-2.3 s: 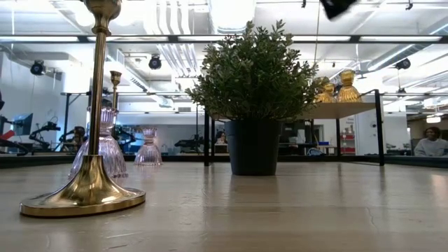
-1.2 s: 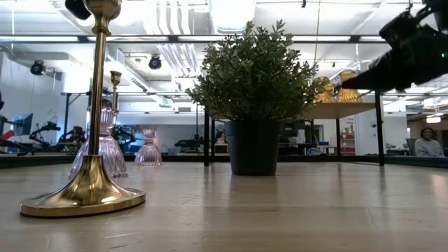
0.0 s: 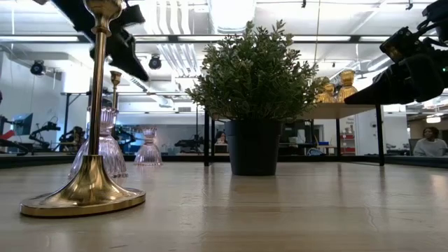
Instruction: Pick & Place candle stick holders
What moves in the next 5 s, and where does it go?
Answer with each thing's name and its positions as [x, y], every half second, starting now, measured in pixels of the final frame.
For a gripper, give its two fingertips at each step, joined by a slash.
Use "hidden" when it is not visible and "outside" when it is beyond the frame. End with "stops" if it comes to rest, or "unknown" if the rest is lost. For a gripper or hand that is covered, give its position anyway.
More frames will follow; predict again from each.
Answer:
pink ribbed glass candle holder: [148, 147] [148, 147] [148, 147] [148, 147] [148, 147] [148, 147] [148, 147] [149, 146] [151, 140] [169, 108] [197, 61]
robot's left gripper: [149, 80]/[149, 81] [152, 98]/[151, 100] [150, 110]/[150, 115] [160, 113]/[161, 118] [154, 119]/[157, 124] [150, 125]/[152, 130] [150, 134]/[151, 139] [150, 138]/[150, 140] [148, 133]/[148, 133] [162, 93]/[162, 94] [192, 39]/[192, 38]

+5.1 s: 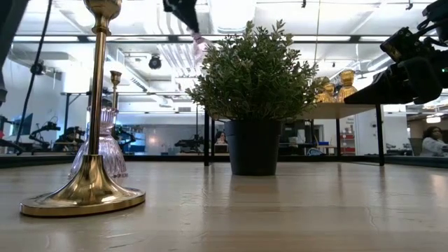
pink ribbed glass candle holder: [202, 51] [206, 76] [216, 58] [230, 41] [244, 20] [254, 4] [255, 1] hidden [264, 1] [266, 1] [268, 1]
robot's left gripper: [197, 34]/[198, 34] [202, 62]/[203, 62] [211, 42]/[212, 42] [223, 27]/[223, 27] [233, 0]/outside outside outside outside outside outside outside
robot's right gripper: [344, 101]/[344, 101] [344, 101]/[344, 101] [344, 101]/[344, 101] [329, 20]/[329, 20] outside outside outside outside outside outside outside

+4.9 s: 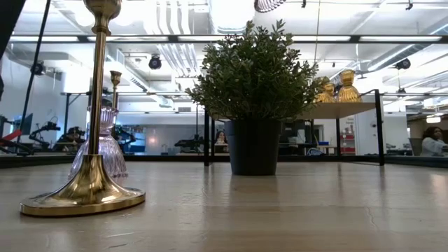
pink ribbed glass candle holder: [267, 1] [270, 1] [270, 1] [267, 13] [265, 22] hidden hidden hidden hidden hidden hidden
robot's left gripper: outside outside outside outside outside [172, 33]/[174, 32] [168, 38]/[170, 37] stops
robot's right gripper: outside outside outside outside [249, 25]/[252, 29] [243, 50]/[248, 52] [231, 64]/[236, 66] [226, 75]/[232, 77] [229, 82]/[235, 84] [224, 89]/[229, 90] [224, 88]/[229, 89]

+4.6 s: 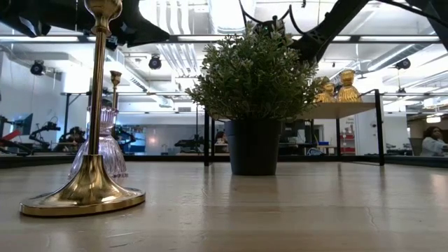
robot's right gripper: [224, 88]/[229, 89] [225, 88]/[230, 90] [223, 84]/[228, 85] [220, 86]/[225, 87] [217, 94]/[222, 95] [219, 93]/[224, 95] [218, 94]/[225, 95] [214, 93]/[225, 95] [214, 91]/[229, 93] [223, 67]/[234, 73] outside/[265, 14]

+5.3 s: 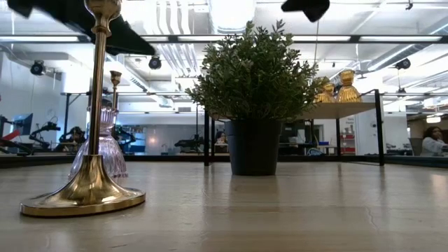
pink ribbed glass candle holder: [100, 145] [100, 145] [100, 145] [100, 145] [103, 144] [104, 144] [107, 144] [108, 144] [109, 144] [114, 140] [151, 90]
robot's left gripper: [156, 53]/[154, 51] [130, 64]/[127, 61] [113, 103]/[110, 100] [111, 112]/[108, 110] [113, 114]/[107, 111] [118, 108]/[111, 104] [116, 111]/[109, 108] [119, 111]/[112, 109] [120, 116]/[114, 115] [115, 129]/[113, 129] [151, 62]/[150, 62]
robot's right gripper: outside/[284, 9] [292, 10]/[285, 26] [290, 1]/[283, 18] [290, 2]/[283, 18] [290, 2]/[283, 18] [290, 2]/[283, 18] [290, 2]/[283, 18] outside/[282, 16] outside/[282, 16] outside/[282, 16] outside/[271, 2]

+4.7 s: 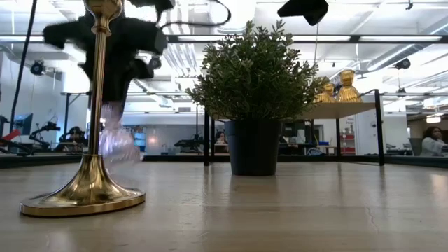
pink ribbed glass candle holder: [116, 137] [173, 59] [199, 38] [204, 36] [206, 35] [216, 33] [225, 31] hidden hidden hidden hidden
robot's left gripper: [120, 112]/[118, 112] [174, 39]/[174, 38] [193, 26]/[193, 25] [194, 25]/[194, 23] [195, 23]/[196, 22] [196, 23]/[197, 21] [206, 18]/[210, 9] [184, 21]/[187, 15] [180, 46]/[184, 39] stops
robot's right gripper: outside/[281, 13] outside/[262, 8] [222, 23]/[230, 21] [192, 19]/[204, 15] [192, 26]/[202, 25] [195, 28]/[200, 27] [225, 25]/[230, 25] [267, 21]/[271, 23] [255, 41]/[258, 43] [242, 55]/[245, 56] [234, 72]/[238, 74]

